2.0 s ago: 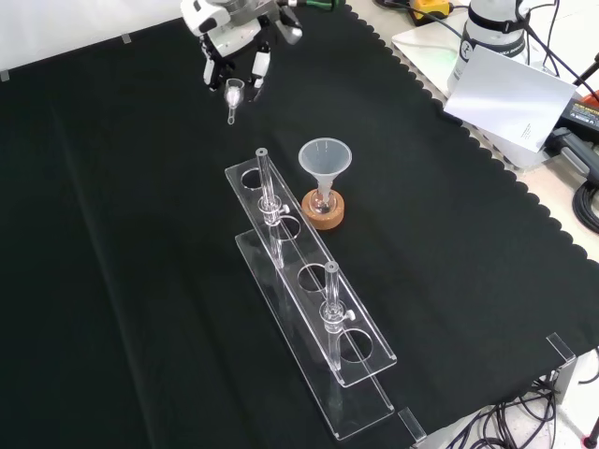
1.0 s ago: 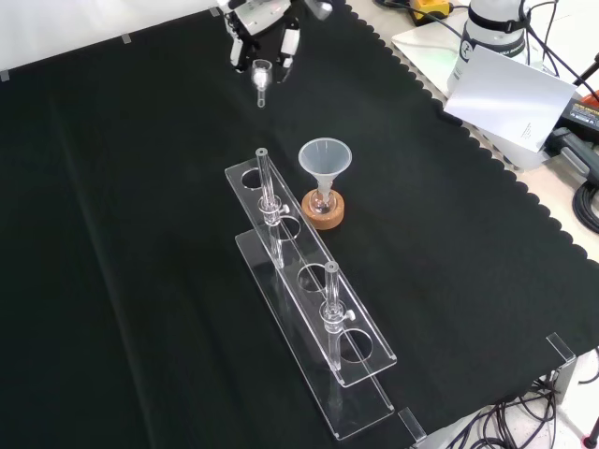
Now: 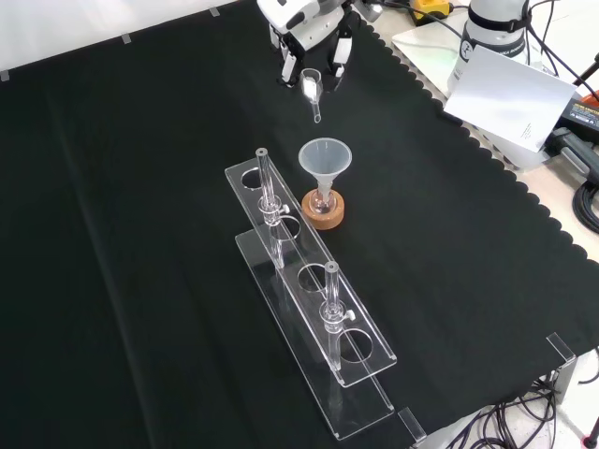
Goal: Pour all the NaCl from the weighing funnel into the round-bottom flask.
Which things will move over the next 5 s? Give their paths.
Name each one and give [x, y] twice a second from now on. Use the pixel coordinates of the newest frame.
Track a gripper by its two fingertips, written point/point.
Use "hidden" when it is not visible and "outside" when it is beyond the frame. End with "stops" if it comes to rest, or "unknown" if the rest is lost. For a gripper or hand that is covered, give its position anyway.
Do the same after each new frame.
glass weighing funnel: [312, 91] [310, 97] [309, 102] [310, 105] [311, 106] [312, 108] [313, 110] [314, 111] stops
robot gripper: [289, 86]/[332, 89] [288, 93]/[331, 94] [286, 99]/[330, 99] [287, 102]/[331, 101] [288, 104]/[332, 102] [288, 107]/[332, 104] [289, 109]/[333, 105] [290, 110]/[333, 106] [291, 112]/[334, 106] stops

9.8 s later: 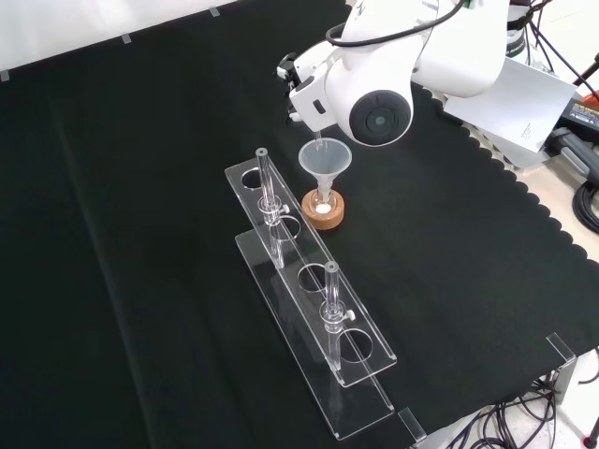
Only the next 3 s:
glass weighing funnel: [315, 118] [316, 118] [313, 112] [309, 106] stops
robot gripper: [290, 123]/[333, 114] [291, 123]/[334, 114] [287, 114]/[331, 108] [284, 106]/[328, 103] [284, 103]/[329, 100] stops

